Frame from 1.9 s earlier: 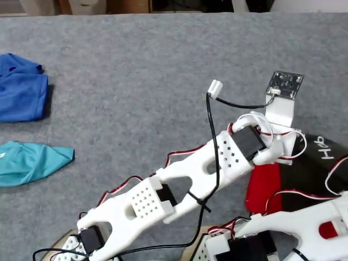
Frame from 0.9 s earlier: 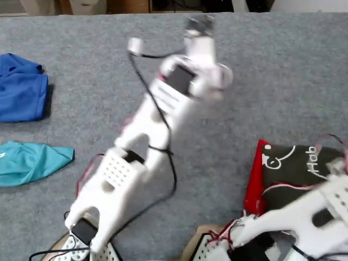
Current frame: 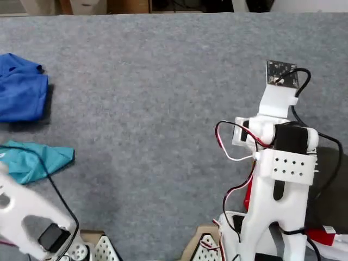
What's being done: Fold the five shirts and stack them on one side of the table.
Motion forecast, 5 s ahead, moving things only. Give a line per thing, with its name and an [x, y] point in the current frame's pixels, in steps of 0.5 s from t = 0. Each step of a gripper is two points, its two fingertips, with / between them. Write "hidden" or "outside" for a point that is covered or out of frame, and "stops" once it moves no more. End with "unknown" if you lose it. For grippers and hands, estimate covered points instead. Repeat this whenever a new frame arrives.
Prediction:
teal T-shirt: [27, 162] [27, 162] [27, 160] [45, 139] [81, 150] [118, 160] [117, 160] [116, 160] [115, 159] [114, 155] [113, 144]
left gripper: outside outside outside [79, 129]/[75, 130] [74, 126]/[59, 134] [69, 123]/[42, 137] [68, 118]/[43, 131] [66, 110]/[44, 123] [66, 108]/[52, 118] [57, 112]/[53, 115] [36, 115]/[32, 118]
right gripper: [262, 146]/[271, 147] [250, 146]/[259, 146] [250, 145]/[259, 145] [251, 145]/[260, 145] [223, 139]/[232, 137] [195, 133]/[205, 129] [162, 119]/[175, 112] [143, 125]/[157, 114] [142, 135]/[153, 123] [151, 122]/[158, 117] [177, 100]/[182, 98]

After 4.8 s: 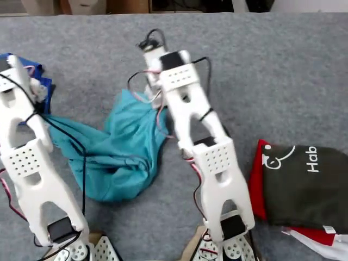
teal T-shirt: [113, 149] [113, 136] [114, 136] [114, 136] [115, 138] [117, 145] [120, 146] stops
left gripper: [42, 113]/[38, 116] [26, 117]/[22, 120] [38, 120]/[34, 122] [41, 122]/[37, 125] stops
right gripper: [162, 107]/[167, 104] [200, 90]/[205, 88] [198, 91]/[206, 88] [161, 111]/[172, 106] [160, 123]/[168, 120] [170, 146]/[177, 142] [170, 123]/[180, 118] [168, 113]/[179, 108] [166, 109]/[177, 104] [165, 104]/[175, 100] [166, 102]/[174, 99]

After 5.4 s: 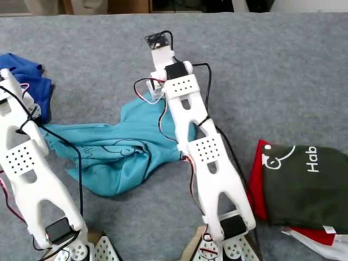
teal T-shirt: [121, 146] [117, 120] [130, 94] [163, 114] [177, 178] [173, 167] [148, 135] [135, 113] [135, 101] [139, 114] [140, 134]
left gripper: [41, 124]/[38, 127] [38, 83]/[32, 87] [32, 62]/[27, 65] [11, 98]/[6, 100] [3, 138]/[0, 142] [4, 153]/[0, 157] [21, 109]/[17, 112] [35, 67]/[31, 70] [43, 59]/[39, 62] [49, 80]/[44, 83] [55, 109]/[51, 111]
right gripper: [167, 101]/[172, 99] [178, 54]/[183, 52] [210, 17]/[217, 15] [299, 35]/[313, 39] outside [308, 61]/[324, 67] [240, 23]/[251, 25] [201, 2]/[208, 2] [197, 2]/[204, 1] [197, 33]/[203, 31] [202, 79]/[208, 76]

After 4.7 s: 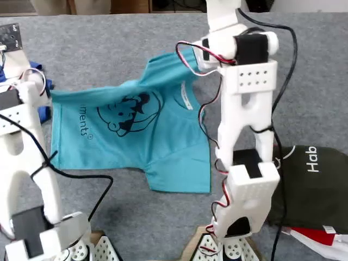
teal T-shirt: [140, 125] [140, 137] [139, 139] [139, 139] [139, 139] [139, 139] [139, 139] [139, 137] [137, 134] [136, 134] [134, 134]
left gripper: [51, 94]/[46, 96] [59, 119]/[54, 121] [67, 138]/[62, 140] [71, 145]/[63, 148] [79, 144]/[62, 149] [45, 125]/[28, 132] [72, 103]/[57, 112] [70, 110]/[63, 114] [56, 101]/[51, 106] [47, 105]/[42, 109] [44, 120]/[39, 124]
right gripper: [197, 53]/[203, 51] [204, 99]/[210, 96] [209, 151]/[215, 148] [209, 176]/[216, 172] [209, 182]/[218, 174] [209, 171]/[221, 160] [203, 129]/[214, 122] [195, 106]/[202, 102] [196, 96]/[202, 93] [179, 116]/[187, 111] [166, 153]/[173, 148]

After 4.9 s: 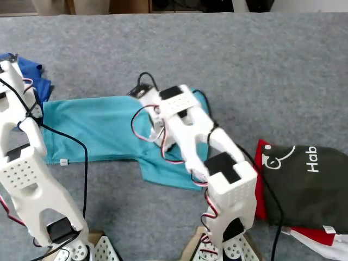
left gripper: [42, 117]/[38, 121] [52, 134]/[44, 139] [53, 136]/[44, 142] [59, 125]/[50, 134] [62, 118]/[53, 129] [61, 118]/[52, 129] [59, 118]/[51, 128] [58, 118]/[49, 128] [57, 118]/[48, 127] [51, 113]/[43, 122] [58, 105]/[51, 116]
right gripper: [169, 150]/[176, 144] [157, 169]/[164, 164] [155, 169]/[163, 163] [168, 132]/[176, 127] [180, 107]/[188, 103] [187, 104]/[195, 100] [195, 101]/[202, 98] [198, 98]/[206, 96] [201, 96]/[208, 93] [204, 94]/[211, 92] [205, 94]/[212, 92]

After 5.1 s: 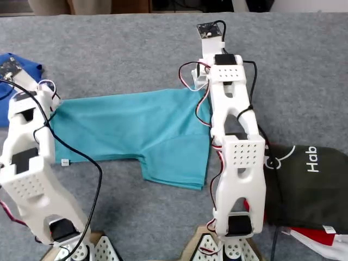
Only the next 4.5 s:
left gripper: [60, 103]/[53, 115] [60, 106]/[52, 117] [60, 108]/[51, 119] [57, 110]/[49, 120] [53, 109]/[45, 120] stops
right gripper: [205, 94]/[212, 92] [205, 93]/[212, 91] [205, 93]/[212, 91] [200, 99]/[207, 96] [188, 115]/[195, 109] [179, 148]/[186, 138] [181, 177]/[186, 165] [179, 183]/[183, 174] [177, 177]/[179, 173] [175, 167]/[177, 162]

